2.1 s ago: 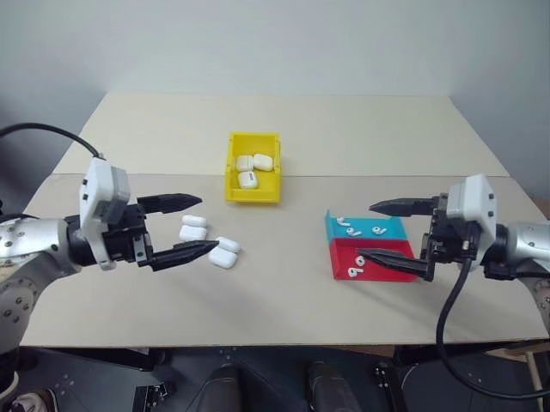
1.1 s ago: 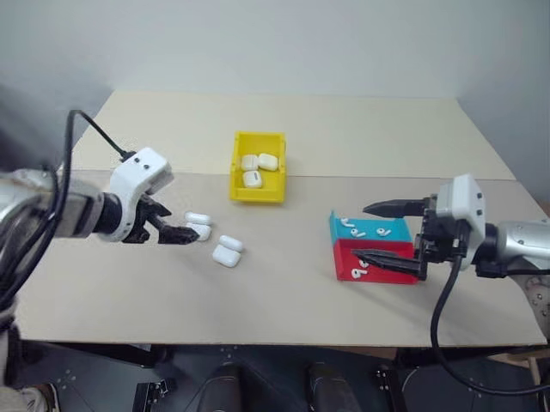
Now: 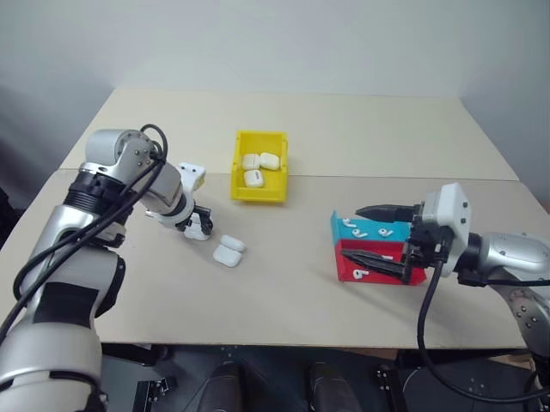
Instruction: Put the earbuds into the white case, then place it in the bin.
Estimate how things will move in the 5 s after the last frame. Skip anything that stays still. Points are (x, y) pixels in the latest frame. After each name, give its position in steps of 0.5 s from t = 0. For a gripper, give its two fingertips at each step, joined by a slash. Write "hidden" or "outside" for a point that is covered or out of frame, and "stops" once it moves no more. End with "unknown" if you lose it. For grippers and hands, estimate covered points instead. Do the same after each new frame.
white earbud case: (197, 227) (197, 227) (197, 227) (195, 227) (185, 203) (194, 164) (230, 175) (247, 205) (257, 213) (260, 217) (264, 221)
left gripper: (181, 227)/(210, 232) (182, 231)/(212, 235) (184, 231)/(214, 234) (187, 231)/(210, 232) (176, 208)/(202, 208) (188, 167)/(218, 174) (226, 170)/(250, 199) (243, 193)/(264, 234) (252, 202)/(274, 241) (256, 206)/(277, 246) (260, 210)/(281, 251)
right gripper: (355, 212)/(339, 251) (352, 215)/(337, 255) (351, 215)/(336, 256) (351, 214)/(336, 255) (349, 214)/(337, 255) (349, 209)/(339, 251) (363, 209)/(355, 253) (382, 228)/(381, 266) (382, 244)/(383, 271) (369, 252)/(368, 275) (357, 260)/(353, 278)

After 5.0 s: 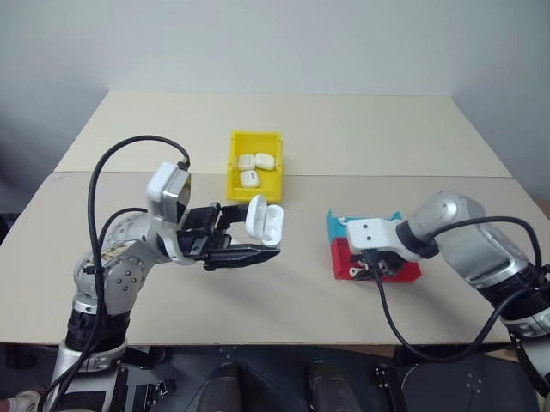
white earbud case: (264, 221) (264, 223) (264, 225) (268, 219) (277, 204) (287, 188) (289, 187) (288, 188) (290, 186) (284, 189) (278, 192)
white earbud: (357, 272) (357, 272) (357, 272) (348, 254) (325, 210) (302, 166) (297, 169) (297, 181) (297, 179) (291, 181) (285, 183)
left gripper: (260, 210)/(281, 251) (260, 212)/(281, 252) (260, 214)/(282, 255) (263, 208)/(285, 249) (273, 195)/(293, 233) (283, 182)/(302, 217) (284, 180)/(305, 215) (285, 182)/(304, 217) (285, 180)/(305, 213) (279, 182)/(300, 216) (273, 184)/(295, 218)
right gripper: (357, 260)/(353, 278) (355, 264)/(355, 280) (355, 267)/(354, 279) (346, 251)/(343, 260) (324, 206)/(318, 216) (303, 160)/(292, 172) (298, 162)/(287, 177) (301, 167)/(291, 195) (334, 154)/(321, 193) (338, 174)/(329, 204) (341, 193)/(338, 215)

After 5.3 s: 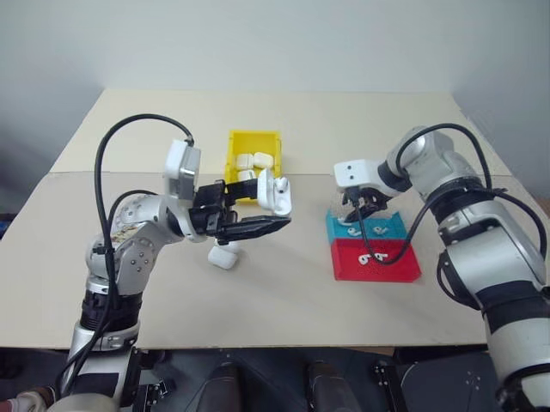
white earbud case: (274, 193) (275, 196) (274, 196) (272, 197) (274, 184) (281, 179) (289, 173) (289, 174) (288, 173) (302, 177) (316, 181)
white earbud: (281, 185) (282, 187) (281, 187) (278, 189) (281, 175) (290, 170) (298, 166) (296, 167) (295, 166) (308, 169) (322, 173)
white earbud: (345, 222) (345, 222) (340, 221) (339, 217) (355, 143) (324, 159) (294, 174) (294, 179) (296, 180) (310, 183) (324, 185)
left gripper: (270, 185)/(291, 220) (271, 188)/(293, 223) (270, 189)/(293, 223) (268, 190)/(290, 225) (270, 178)/(291, 210) (278, 173)/(299, 205) (285, 169)/(306, 199) (285, 170)/(305, 200) (284, 170)/(304, 198) (299, 172)/(318, 200) (313, 174)/(332, 202)
right gripper: (343, 204)/(343, 221) (342, 213)/(342, 227) (341, 217)/(341, 225) (339, 214)/(339, 221) (353, 142)/(349, 151) (325, 154)/(321, 164) (297, 167)/(292, 178) (300, 171)/(289, 195) (308, 181)/(295, 218) (296, 171)/(289, 192) (284, 161)/(284, 166)

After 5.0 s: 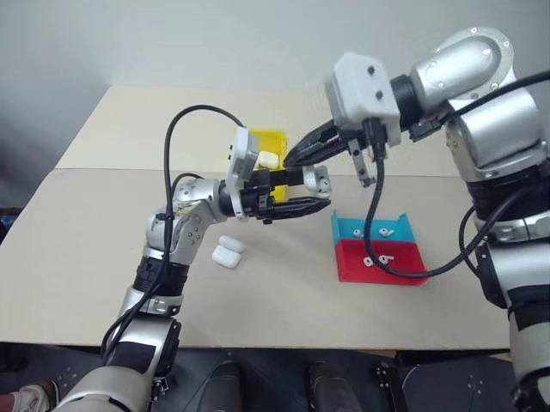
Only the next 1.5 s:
white earbud case: (316, 181) (301, 176) (281, 161) (271, 161)
left gripper: (313, 174)/(332, 202) (296, 172)/(314, 191) (272, 162)/(292, 171) (254, 157)/(282, 161)
right gripper: (284, 161)/(284, 166) (307, 161)/(306, 165) (328, 150)/(327, 154) (340, 145)/(339, 149)

